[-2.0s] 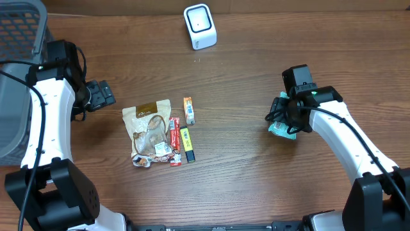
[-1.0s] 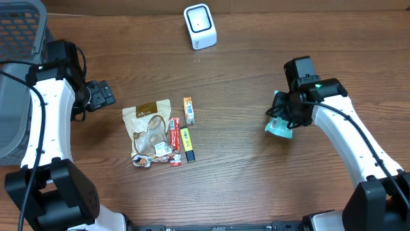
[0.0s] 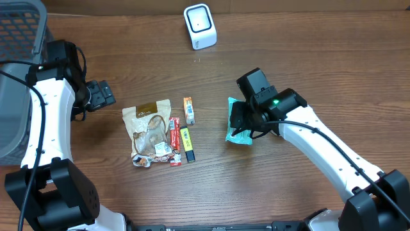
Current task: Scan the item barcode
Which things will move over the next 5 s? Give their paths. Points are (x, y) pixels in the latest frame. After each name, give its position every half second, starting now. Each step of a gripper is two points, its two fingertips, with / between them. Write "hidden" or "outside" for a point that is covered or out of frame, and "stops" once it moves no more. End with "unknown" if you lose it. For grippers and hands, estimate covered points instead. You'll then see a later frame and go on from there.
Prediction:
teal packet: (240, 121) (235, 130) stops
robot's right gripper: (232, 119)/(248, 121) (226, 114)/(252, 118) (231, 121)/(252, 124) (230, 135)/(246, 136) (225, 136)/(245, 135) (223, 132)/(242, 131) (224, 139)/(243, 139) (217, 115)/(240, 114) (223, 119)/(246, 118) (222, 125)/(250, 123) (226, 125)/(228, 125)

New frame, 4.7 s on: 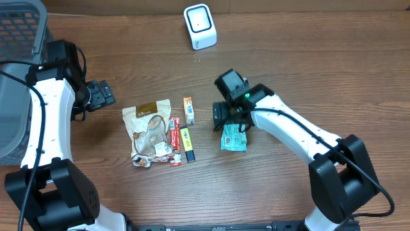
robot's right gripper: (220, 117)/(249, 115) (227, 138)/(227, 138) (246, 153)/(251, 152) (236, 139)/(243, 139) (227, 148)/(233, 148) (243, 149)/(254, 147) (238, 129)/(261, 127) (240, 132)/(263, 135) (229, 132)/(250, 134) (225, 125)/(246, 127) (226, 124)/(253, 128)

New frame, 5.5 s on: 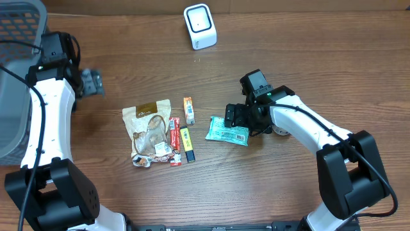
robot's left gripper: (62, 96)/(95, 87) (135, 92)/(158, 87) (205, 105)/(205, 105) (213, 120)/(213, 120) (212, 122)/(212, 122) (213, 122)/(213, 122) (216, 118)/(216, 118) (214, 94)/(217, 94) (203, 103)/(203, 103) (206, 113)/(206, 113) (205, 115)/(206, 115)
robot's right gripper: (226, 123)/(253, 127) (227, 123)/(254, 128) (235, 124)/(260, 130) (234, 127)/(256, 133) (227, 128)/(245, 133) (227, 127)/(239, 131) (228, 137)/(243, 143) (233, 136)/(252, 140) (245, 112)/(250, 112) (245, 123)/(249, 123) (236, 146)/(242, 148)

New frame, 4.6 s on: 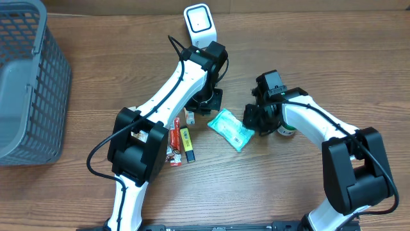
teal packet: (231, 130) (231, 131) (231, 131) (232, 131) (232, 131) (231, 131) (231, 131) (231, 131) (231, 131) (230, 130) (234, 83)
robot's left gripper: (205, 114)/(206, 114) (205, 115)/(206, 115) (209, 119)/(210, 119) (215, 132)/(216, 132) (215, 132)/(216, 132) (215, 132)/(215, 132) (215, 132)/(215, 132) (209, 116)/(209, 116) (153, 60)/(155, 59) (108, 66)/(139, 58) (107, 66)/(139, 58)
robot's right gripper: (244, 127)/(248, 128) (235, 146)/(242, 148) (240, 118)/(255, 122) (243, 115)/(262, 118) (240, 118)/(258, 121) (237, 121)/(251, 124) (237, 125)/(242, 126) (238, 125)/(241, 126) (239, 125)/(240, 126) (239, 125)/(240, 125) (244, 79)/(245, 79)

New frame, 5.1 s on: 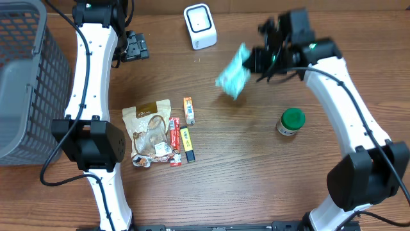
teal packet: (234, 71) (220, 22) hidden hidden hidden hidden hidden hidden hidden (236, 101) (232, 116)
robot's right gripper: (246, 58)/(247, 58) outside outside outside (209, 7)/(210, 6) (203, 15)/(204, 15) (198, 22)/(199, 21) (198, 21)/(199, 20) (211, 10)/(212, 9) (241, 82)/(242, 82) (230, 103)/(244, 99)

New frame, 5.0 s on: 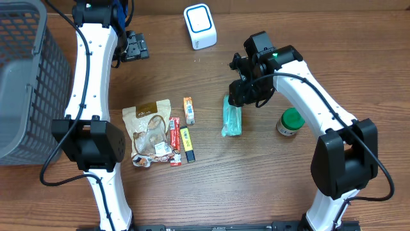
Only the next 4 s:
robot's right gripper: (230, 103)/(244, 99) (228, 102)/(254, 95) (229, 101)/(254, 95) (228, 101)/(254, 95) (228, 101)/(254, 95) (228, 101)/(254, 95) (229, 101)/(254, 95) (220, 97)/(243, 92) (248, 79)/(251, 80)

